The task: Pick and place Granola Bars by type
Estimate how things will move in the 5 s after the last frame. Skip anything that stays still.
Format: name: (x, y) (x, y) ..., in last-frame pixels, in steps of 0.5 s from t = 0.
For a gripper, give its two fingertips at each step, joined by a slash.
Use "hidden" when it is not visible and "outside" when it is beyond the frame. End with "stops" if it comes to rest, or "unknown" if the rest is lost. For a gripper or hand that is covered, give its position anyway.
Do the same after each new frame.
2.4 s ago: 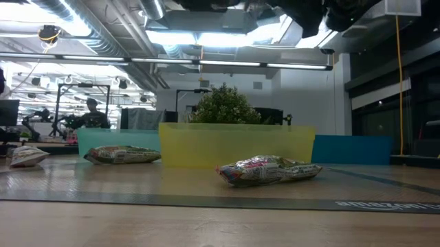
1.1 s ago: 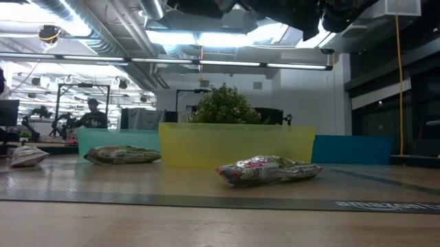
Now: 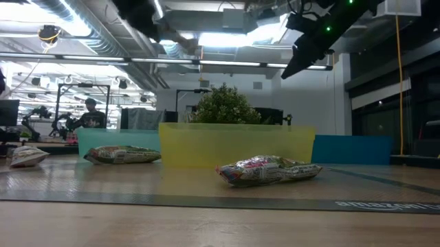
white and tan granola bar: (176, 38) (164, 78) (146, 121) (141, 134) (137, 143) hidden hidden hidden hidden hidden hidden
robot's left gripper: (158, 40)/(158, 41) (148, 73)/(148, 73) (142, 118)/(142, 118) (139, 135)/(139, 135) (129, 125)/(131, 129) (129, 91)/(133, 91) (121, 61)/(123, 55) (115, 94)/(112, 96) (116, 123)/(113, 130) (124, 144)/(117, 153) (123, 154)/(116, 165)
robot's right gripper: (282, 78)/(286, 75) (281, 78)/(284, 77) (281, 78)/(284, 77) (282, 79)/(285, 78) (282, 81)/(285, 80) (279, 88)/(283, 88) (275, 66)/(275, 66) (274, 59)/(273, 60) stops

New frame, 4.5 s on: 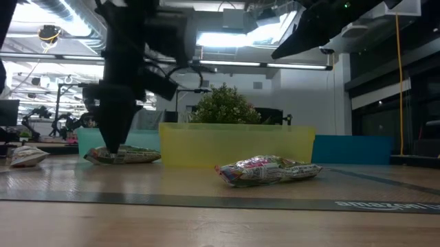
green foil granola bar: (122, 155) (122, 155) (123, 154) (122, 102) (121, 51) (120, 11) (125, 19) (123, 44) (120, 72) (116, 100) (108, 118)
robot's left gripper: (124, 144)/(117, 153) (123, 154)/(116, 165) (120, 156)/(118, 160) (103, 125)/(102, 127) (111, 59)/(112, 59) outside (132, 6)/(134, 6) (124, 53)/(126, 53) (120, 86)/(122, 86) (120, 111)/(121, 111) (111, 126)/(113, 127)

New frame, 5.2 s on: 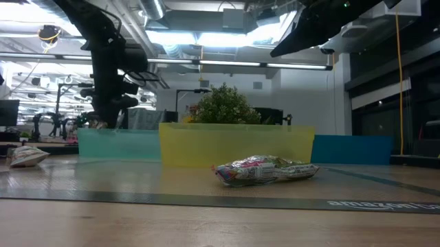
white and orange granola bar: (27, 156) (27, 156) (27, 156) (27, 156) (27, 156) (27, 156) (27, 156) (27, 156) (33, 149) (45, 130) (58, 111)
robot's left gripper: (111, 126)/(113, 127) (108, 124)/(113, 128) (108, 92)/(113, 94) (94, 39)/(96, 32) (73, 29)/(68, 18) (6, 89)/outside (24, 114)/(1, 115) (47, 133)/(11, 140) (55, 151)/(18, 159) (35, 163)/(5, 169) (46, 146)/(38, 147)

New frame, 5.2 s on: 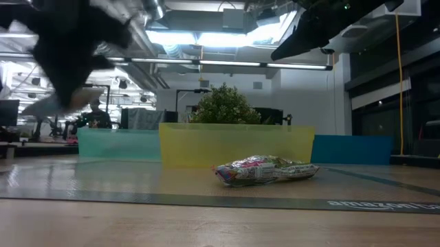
white and orange granola bar: (63, 103) (126, 38) (153, 20) (153, 31) (145, 57) (138, 84) (141, 107) (151, 126) hidden hidden hidden
robot's left gripper: (76, 109)/(72, 108) (140, 37)/(139, 36) (165, 8)/(166, 8) (157, 27)/(159, 27) (151, 39)/(152, 40) (141, 88)/(142, 88) (144, 104)/(145, 105) (156, 128)/(157, 129) (162, 128)/(163, 129) (151, 122)/(153, 124) (140, 78)/(142, 78)

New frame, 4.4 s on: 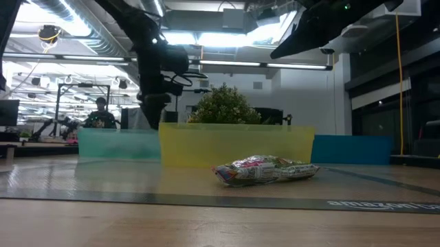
light blue and red granola bar: hidden hidden hidden hidden hidden hidden hidden (2, 155) (7, 137) (61, 75) (133, 21)
robot's left gripper: (154, 126)/(156, 128) (142, 89)/(144, 89) (123, 37)/(124, 31) (73, 18)/(68, 5) outside outside outside outside outside (40, 86)/(40, 86) (132, 28)/(133, 28)
robot's right gripper: (271, 57)/(270, 58) (271, 57)/(270, 58) (271, 57)/(270, 58) (273, 59)/(272, 61) (274, 60)/(273, 63) (274, 60)/(273, 62) (271, 56)/(270, 58) (271, 56)/(270, 58) (271, 56)/(270, 57) (253, 37)/(253, 41) outside

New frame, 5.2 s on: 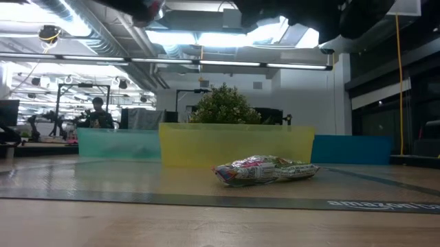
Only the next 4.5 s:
light blue and red granola bar: (150, 8) (166, 12) (176, 4) (196, 16) (206, 5) (206, 3) (205, 4) (203, 8) (231, 26) (269, 48)
robot's left gripper: (149, 18)/(149, 18) (165, 25)/(166, 26) (178, 8)/(179, 8) (190, 36)/(191, 36) (205, 10)/(206, 10) (204, 9)/(204, 9) (203, 9)/(204, 9) (202, 6)/(206, 8) outside (153, 8)/(155, 7)
robot's right gripper: outside outside outside outside outside outside outside outside outside/(202, 3) (271, 28)/(270, 32)

